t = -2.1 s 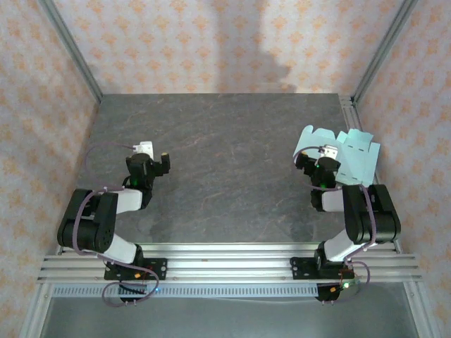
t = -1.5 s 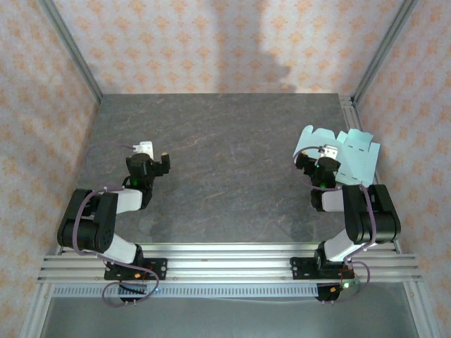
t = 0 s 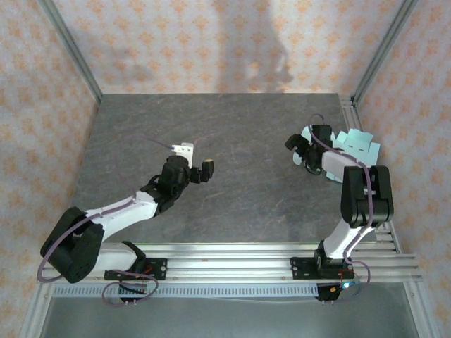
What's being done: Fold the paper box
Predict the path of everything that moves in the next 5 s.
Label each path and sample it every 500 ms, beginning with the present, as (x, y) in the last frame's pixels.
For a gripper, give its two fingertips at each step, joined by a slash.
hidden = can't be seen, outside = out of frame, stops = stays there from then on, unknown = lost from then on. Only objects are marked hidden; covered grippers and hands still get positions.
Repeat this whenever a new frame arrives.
light blue paper box: (338, 155) (315, 156) (291, 157) (276, 156) (264, 155) (260, 158) (257, 160) (256, 158) (256, 158) (254, 159) (249, 162)
robot's left gripper: (185, 157)/(209, 160) (179, 155)/(203, 153) (170, 159)/(191, 151) (202, 154)/(223, 151) (194, 156)/(216, 151) (210, 150)/(231, 146) (241, 152)/(258, 149) (240, 155)/(255, 151) (239, 154)/(254, 150) (238, 154)/(255, 149) (212, 155)/(233, 148)
robot's right gripper: (290, 144)/(307, 158) (268, 147)/(286, 157) (232, 157)/(251, 162) (266, 144)/(284, 154) (236, 155)/(255, 159) (250, 137)/(269, 144) (286, 143)/(303, 156) (288, 153)/(297, 161) (286, 156)/(290, 161) (288, 158)/(288, 158) (275, 151)/(275, 151)

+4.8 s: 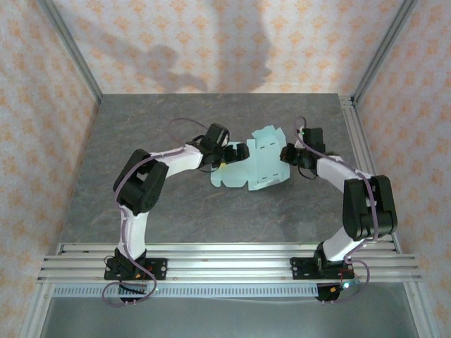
light blue paper box: (252, 161) (244, 163) (243, 163) (242, 164) (241, 165) (240, 167) (239, 163) (235, 162) (230, 165) (227, 169) (225, 170)
robot's left gripper: (226, 159)/(246, 154) (204, 156)/(224, 149) (203, 158)/(223, 151) (203, 157)/(224, 151) (203, 152)/(224, 146) (203, 153)/(224, 148) (203, 153)/(224, 148) (203, 151)/(224, 146) (210, 141)/(230, 136) (233, 125)/(251, 123) (238, 125)/(257, 123)
robot's right gripper: (283, 154)/(283, 154) (274, 157)/(274, 157) (274, 154)/(274, 154) (273, 152)/(273, 152) (259, 155)/(271, 153) (273, 152)/(284, 155) (272, 164)/(273, 164) (266, 158)/(266, 158) (263, 157)/(263, 157) (260, 157)/(260, 157) (259, 159)/(259, 158)

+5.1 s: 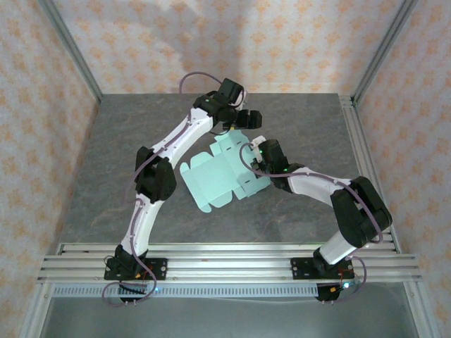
robot's left gripper: (239, 125)/(258, 124) (239, 133)/(257, 132) (245, 139)/(254, 138) (245, 141)/(254, 139) (242, 142)/(254, 140) (215, 137)/(238, 135) (192, 143)/(215, 138) (198, 143)/(220, 138) (199, 143)/(221, 138) (199, 143)/(221, 138) (183, 138)/(206, 131)
robot's right gripper: (258, 158)/(258, 158) (258, 158)/(258, 158) (258, 158)/(258, 158) (259, 157)/(259, 157) (259, 157)/(259, 157) (258, 151)/(258, 151) (252, 162)/(265, 159) (256, 163)/(265, 163) (256, 168)/(259, 168) (257, 167)/(257, 167) (255, 156)/(255, 156)

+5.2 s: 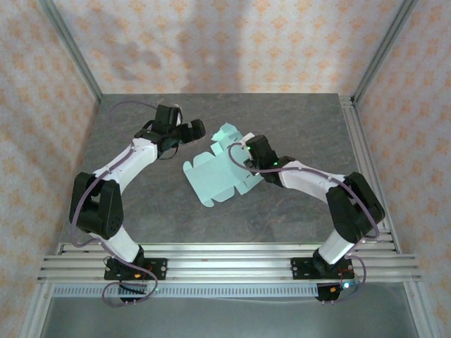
light blue paper box: (223, 165) (227, 166) (230, 166) (230, 169) (229, 173) (228, 177) stops
robot's left gripper: (179, 136)/(201, 129) (177, 134)/(198, 125) (182, 134)/(201, 125) (198, 121)/(214, 115) (211, 130)/(221, 126) (215, 139)/(224, 135) (214, 139)/(226, 137) (208, 128)/(221, 134) (215, 136)/(226, 142) (218, 143)/(225, 148) (216, 150)/(223, 154)

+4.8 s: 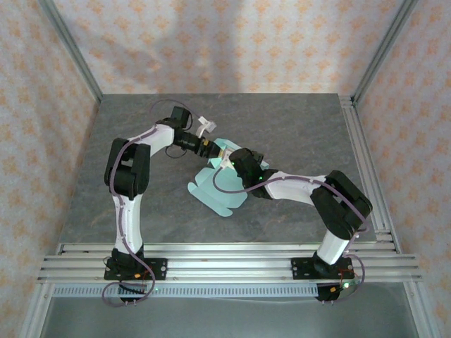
robot's left gripper: (216, 150)/(223, 154) (215, 150)/(222, 154) (214, 154)/(220, 157) (212, 154)/(218, 158) (202, 147)/(211, 149) (198, 136)/(204, 136) (208, 144)/(214, 145) (211, 147)/(218, 150) (215, 148)/(221, 151) stops

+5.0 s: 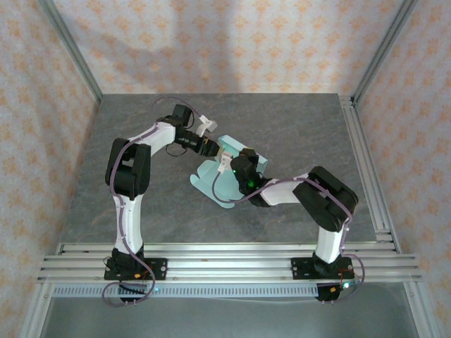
light blue paper box: (228, 172) (228, 170) (228, 168) (226, 166) (224, 167) (223, 166) (223, 165) (223, 164) (226, 169) (232, 175) (232, 179)
robot's left gripper: (216, 150)/(221, 153) (215, 150)/(221, 153) (215, 148)/(221, 150) (215, 148)/(221, 149) (213, 146)/(220, 149) (214, 148)/(218, 149) (214, 149)/(215, 149) (212, 148)/(213, 148) (210, 149)/(211, 149) (220, 155)/(221, 156) (221, 159)/(223, 161)
robot's right gripper: (247, 149)/(248, 149) (247, 148)/(247, 148) (245, 147)/(245, 147) (242, 146)/(242, 146) (241, 146)/(241, 146) (240, 146)/(240, 146) (238, 147)/(239, 143) (227, 154)/(238, 138) (244, 125)/(261, 121) (239, 142)/(252, 143) (234, 153)/(244, 155)

